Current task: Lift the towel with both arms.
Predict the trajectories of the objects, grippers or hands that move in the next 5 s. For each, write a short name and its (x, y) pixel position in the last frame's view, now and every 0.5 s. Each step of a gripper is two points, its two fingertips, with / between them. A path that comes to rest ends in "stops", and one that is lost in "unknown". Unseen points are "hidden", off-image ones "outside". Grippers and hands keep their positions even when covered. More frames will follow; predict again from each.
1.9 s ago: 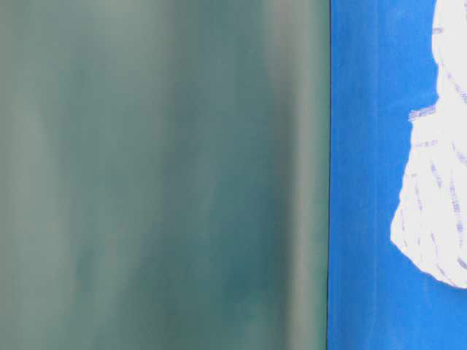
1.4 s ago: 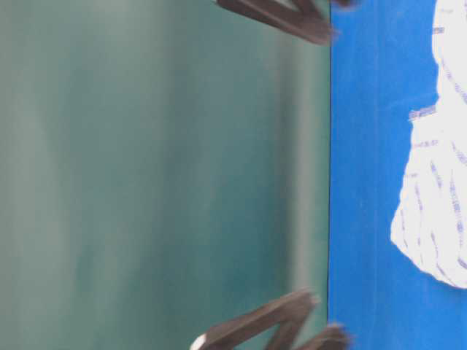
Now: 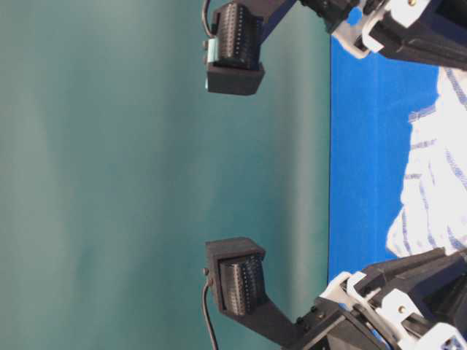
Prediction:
white towel with blue stripes: (444, 168) (397, 167) (250, 171) (120, 172) (158, 178) (357, 202) (436, 211) (436, 211) (436, 211) (433, 209) (386, 211)
left gripper: (444, 252)/(466, 255) (370, 260)/(376, 263) (178, 272)/(183, 278) (44, 275)/(49, 282) (55, 273)/(61, 280) (132, 273)/(140, 281) (233, 276)/(240, 285) (349, 281)/(352, 291) (465, 286)/(465, 297) (455, 289)/(459, 296) (360, 286)/(367, 291)
right gripper: (466, 67)/(466, 57) (406, 87)/(411, 81) (169, 77)/(175, 72) (32, 66)/(39, 60) (55, 70)/(62, 63) (130, 73)/(135, 64) (230, 88)/(234, 77) (347, 112)/(349, 100) (463, 137)/(465, 122) (452, 134)/(456, 127) (351, 128)/(357, 125)

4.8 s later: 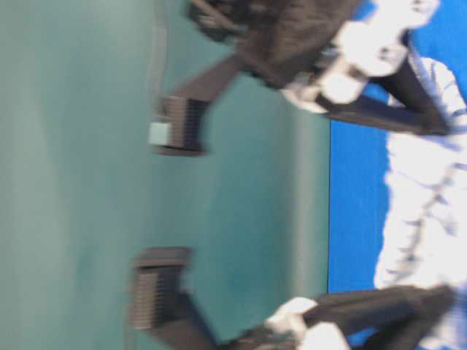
white towel with blue stripes: (431, 208) (314, 215) (187, 211) (110, 208) (241, 196) (431, 179) (431, 179) (431, 179) (431, 179) (431, 175) (381, 184)
left gripper: (447, 290)/(455, 295) (224, 280)/(229, 284) outside outside outside (89, 276)/(98, 281) (210, 263)/(229, 271) (370, 253)/(393, 264) (454, 252)/(466, 267) (459, 250)/(466, 260) (356, 260)/(362, 266)
right gripper: (444, 133)/(449, 129) (207, 122)/(212, 118) outside outside outside (70, 95)/(77, 90) (196, 92)/(214, 84) (357, 95)/(387, 83) (435, 101)/(466, 89) (450, 103)/(466, 95) (340, 109)/(349, 101)

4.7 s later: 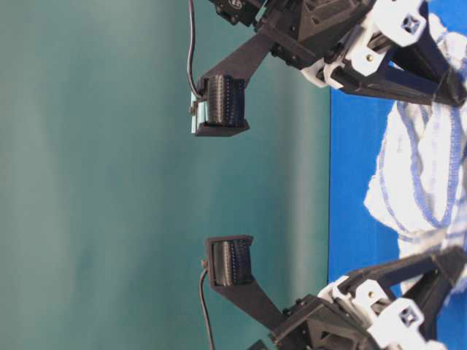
white towel with blue stripes: (431, 174) (353, 191) (165, 190) (45, 188) (34, 189) (194, 175) (431, 146) (431, 146) (431, 146) (427, 152) (419, 169)
left gripper: (460, 250)/(466, 256) (295, 266)/(300, 272) outside outside outside outside outside (214, 250)/(232, 261) (375, 228)/(395, 248) (448, 222)/(453, 244) (411, 237)/(416, 252)
right gripper: (458, 104)/(465, 98) (271, 112)/(281, 102) outside outside outside outside outside (202, 108)/(219, 100) (390, 104)/(409, 93) (455, 104)/(456, 90) (425, 115)/(429, 105)

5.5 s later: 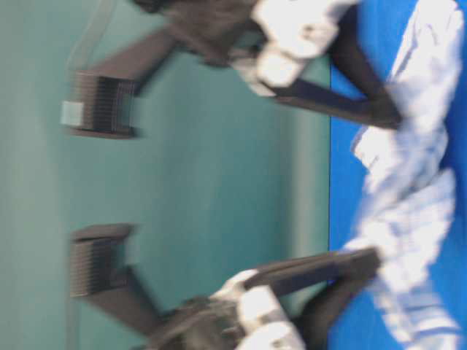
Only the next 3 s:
white towel with blue stripes: (410, 186) (280, 183) (184, 198) (203, 214) (407, 230) (452, 233) (452, 233)
left gripper: (374, 252)/(379, 260) outside outside outside outside (18, 283)/(26, 289) (139, 268)/(148, 277)
right gripper: (395, 127)/(401, 120) outside outside outside outside (6, 117)/(11, 109) (115, 114)/(122, 107)

